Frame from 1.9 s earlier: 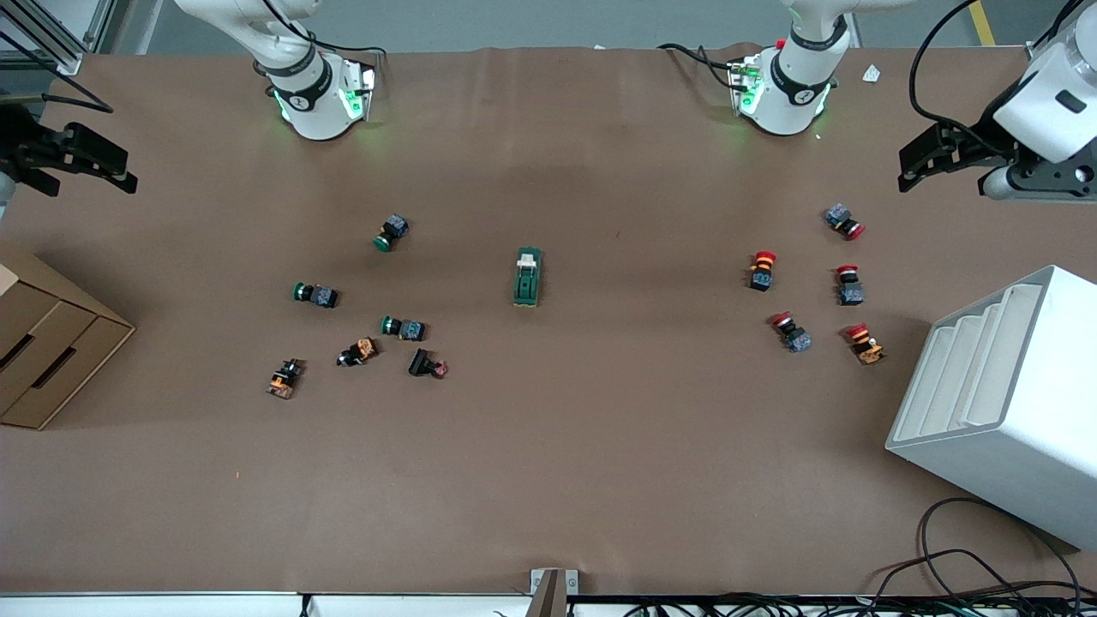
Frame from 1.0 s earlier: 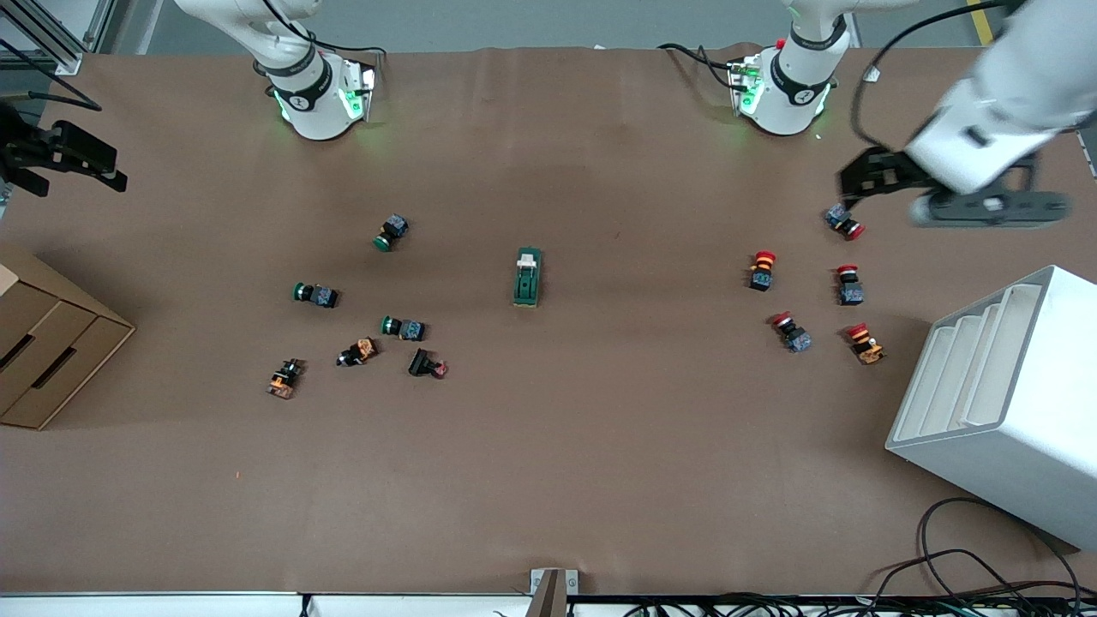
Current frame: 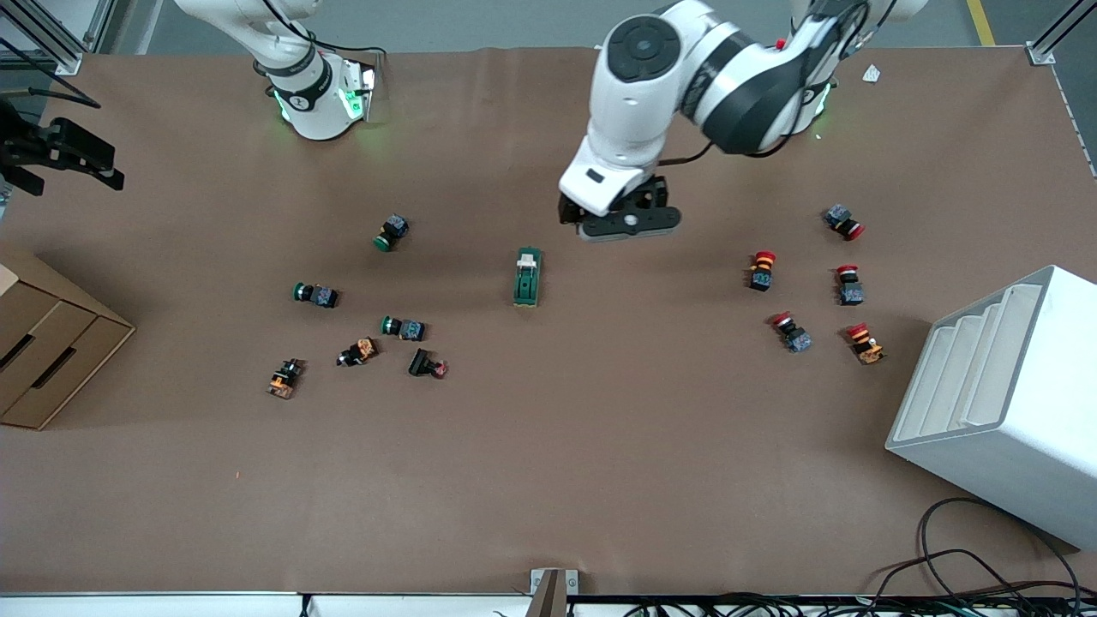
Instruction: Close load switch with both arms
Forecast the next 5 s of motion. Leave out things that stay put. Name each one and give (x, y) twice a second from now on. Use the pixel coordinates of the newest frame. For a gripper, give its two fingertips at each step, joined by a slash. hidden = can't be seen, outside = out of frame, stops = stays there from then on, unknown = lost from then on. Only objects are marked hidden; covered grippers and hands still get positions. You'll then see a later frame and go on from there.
robot's left gripper: (580, 229)/(636, 223) (530, 233)/(578, 225) (510, 231)/(555, 224) (504, 233)/(546, 227) (504, 231)/(545, 228) (507, 238)/(547, 239) (512, 247)/(553, 248) stops
robot's right gripper: (45, 189)/(119, 183) (57, 214)/(128, 209) (103, 246)/(168, 245) (203, 245)/(262, 257) (354, 269)/(402, 287) (446, 263)/(488, 283) (483, 277)/(520, 296) (504, 267)/(540, 286) (517, 260)/(552, 278) (520, 260)/(554, 281) (527, 254)/(561, 275)

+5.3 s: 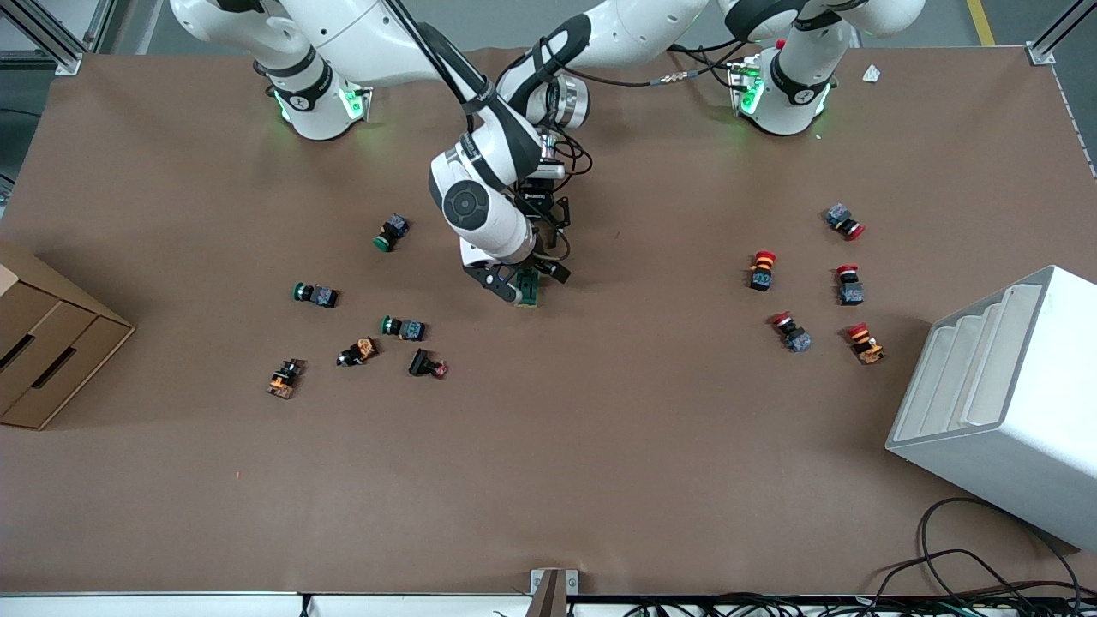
white load switch lever: hidden (526, 269) (526, 278) (525, 291) stops
robot's left gripper: (512, 245)/(553, 248) (512, 245)/(553, 248) (512, 246)/(553, 248) (513, 247)/(553, 249) (513, 247)/(554, 249) (513, 248)/(554, 250) (513, 249)/(554, 250) (519, 258)/(559, 250) (521, 270)/(567, 257) (594, 277)/(654, 266) (728, 289)/(797, 277)
robot's right gripper: (528, 253)/(561, 275) (529, 260)/(562, 283) (534, 273)/(567, 296) (533, 287)/(565, 311) (530, 296)/(562, 319) (528, 298)/(560, 323) (460, 319)/(498, 342) (289, 315)/(339, 324) (130, 288)/(191, 287) (46, 254)/(116, 257) (67, 245)/(134, 245)

